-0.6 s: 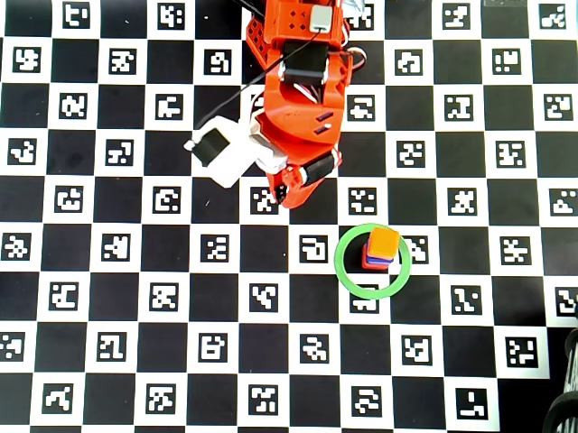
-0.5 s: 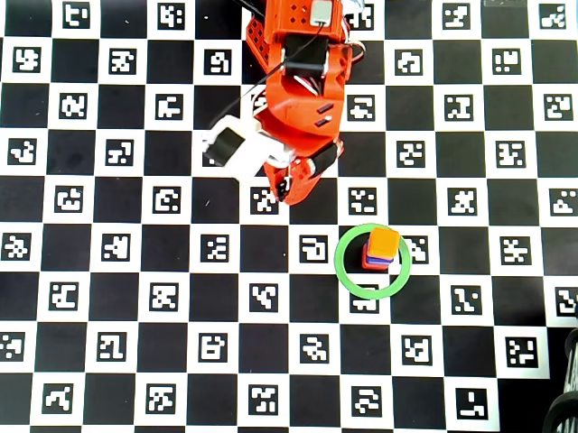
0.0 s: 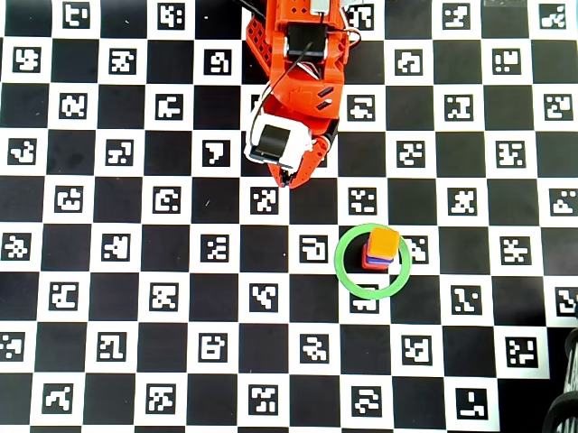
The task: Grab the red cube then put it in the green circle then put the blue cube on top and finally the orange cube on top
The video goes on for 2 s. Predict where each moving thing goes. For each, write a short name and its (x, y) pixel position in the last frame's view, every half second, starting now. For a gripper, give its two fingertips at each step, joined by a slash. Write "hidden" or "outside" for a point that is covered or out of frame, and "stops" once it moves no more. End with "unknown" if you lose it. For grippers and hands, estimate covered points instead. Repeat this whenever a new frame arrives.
red robot gripper: (281, 186)/(286, 186) (286, 176)/(292, 176) (287, 171)/(292, 171) (287, 166)/(293, 166) (288, 161)/(294, 161)

